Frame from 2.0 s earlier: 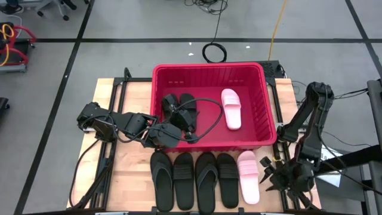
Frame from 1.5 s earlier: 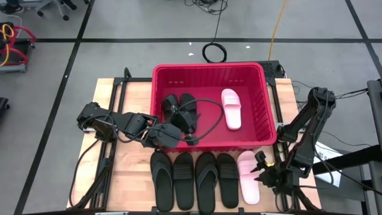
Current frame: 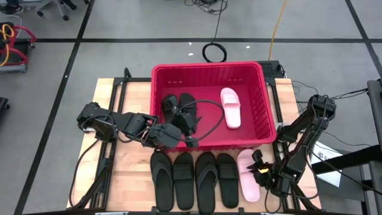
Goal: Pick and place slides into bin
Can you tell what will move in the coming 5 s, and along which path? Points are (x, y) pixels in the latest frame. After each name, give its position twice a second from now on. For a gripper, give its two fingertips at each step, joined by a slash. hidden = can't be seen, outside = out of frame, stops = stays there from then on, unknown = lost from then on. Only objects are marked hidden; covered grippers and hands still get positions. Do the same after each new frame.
pink slide: (248, 175) (248, 175) (250, 179) (252, 185) (254, 187) (255, 188) (251, 175) (242, 142) (222, 113) (215, 107) (214, 107)
robot's right gripper: (248, 169)/(247, 167) (248, 167)/(248, 167) (247, 170)/(247, 170) (247, 179)/(247, 179) (248, 178)/(248, 178) (250, 182)/(250, 182) (248, 177)/(248, 177) (241, 132)/(241, 132) (221, 102)/(221, 102) (216, 97)/(216, 97) (214, 99)/(214, 99)

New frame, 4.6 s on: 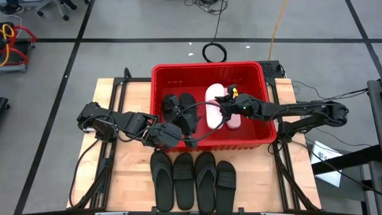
robot's right gripper: (215, 97)/(215, 97) (213, 99)/(213, 99) (211, 100)/(211, 100) (211, 100)/(211, 100) (211, 100)/(211, 100) (211, 101)/(211, 99) (212, 103)/(212, 99) (213, 107)/(212, 102) (213, 107)/(213, 103) (214, 107)/(215, 102) (216, 107)/(217, 101)

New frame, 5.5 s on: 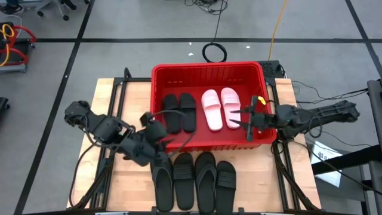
robot's left gripper: (172, 131)/(175, 139) (156, 165)/(160, 171) (144, 174)/(148, 179) (154, 176)/(158, 181) (153, 173)/(157, 177) (151, 169)/(154, 173) (152, 170)/(154, 172) (152, 169)/(154, 172) (153, 168)/(155, 170) (158, 174)/(159, 177) (159, 177)/(159, 178)
robot's right gripper: (230, 119)/(231, 112) (238, 138)/(238, 132) (241, 144)/(240, 137) (241, 144)/(240, 137) (241, 144)/(239, 137) (241, 144)/(239, 137) (241, 144)/(239, 137) (239, 140)/(239, 133) (239, 140)/(239, 133) (239, 140)/(239, 133) (239, 136)/(238, 129)

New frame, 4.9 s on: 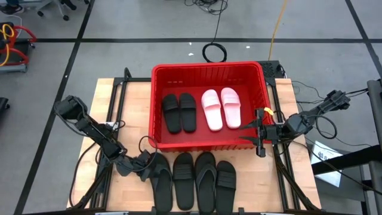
black flip-flop: (161, 182) (159, 191) (163, 202) (174, 159) (184, 115) (196, 108) (214, 105) (216, 107) (217, 107) (217, 105) (218, 103)
robot's left gripper: (159, 177)/(159, 177) (160, 190)/(160, 190) (163, 208)/(163, 208) (176, 172)/(176, 172) (187, 122)/(187, 122) (201, 114)/(201, 114) (214, 111)/(214, 111) (215, 114)/(215, 114) (215, 117)/(215, 117) (216, 115)/(215, 116) (216, 110)/(215, 116)
robot's right gripper: (239, 136)/(238, 129) (239, 136)/(238, 129) (239, 136)/(238, 129) (239, 136)/(238, 129) (239, 136)/(238, 130) (238, 136)/(238, 129) (234, 121)/(236, 115) (224, 111)/(228, 105) (223, 106)/(225, 103) (225, 103)/(225, 103) (234, 93)/(234, 93)

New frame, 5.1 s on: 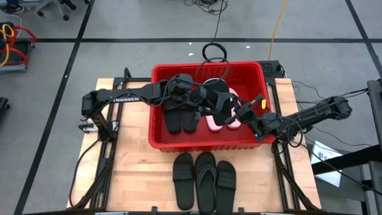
black flip-flop: (218, 102) (225, 100) (234, 97) (237, 94) (238, 97) (241, 95) (234, 91) (222, 101) (228, 84) (230, 78) (231, 92)
robot's left gripper: (215, 109)/(215, 115) (214, 103)/(215, 109) (214, 104)/(215, 110) (211, 100)/(210, 107) (202, 97)/(202, 104) (202, 97)/(201, 105) (202, 96)/(202, 104) (201, 96)/(202, 104) (202, 96)/(202, 104) (201, 95)/(201, 102) (197, 92)/(198, 100)
robot's right gripper: (234, 92)/(234, 92) (237, 91)/(237, 91) (245, 89)/(245, 89) (247, 84)/(247, 84) (248, 88)/(248, 88) (250, 85)/(250, 85) (245, 83)/(245, 83) (226, 91)/(226, 91) (237, 69)/(237, 69) (246, 60)/(246, 60) (243, 77)/(243, 77)

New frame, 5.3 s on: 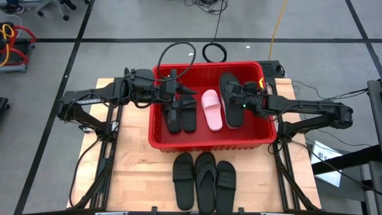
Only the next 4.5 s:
robot's left gripper: (197, 93)/(197, 101) (197, 93)/(197, 101) (197, 93)/(197, 101) (197, 93)/(197, 101) (197, 94)/(197, 101) (197, 94)/(197, 101) (196, 94)/(196, 102) (185, 92)/(186, 100) (176, 130)/(177, 137) (181, 167)/(182, 175)
robot's right gripper: (240, 87)/(240, 87) (240, 93)/(240, 93) (240, 93)/(240, 93) (240, 94)/(240, 94) (239, 93)/(243, 92) (235, 96)/(241, 93) (229, 88)/(234, 85) (238, 89)/(238, 89) (237, 127)/(237, 127) (246, 157)/(246, 157)

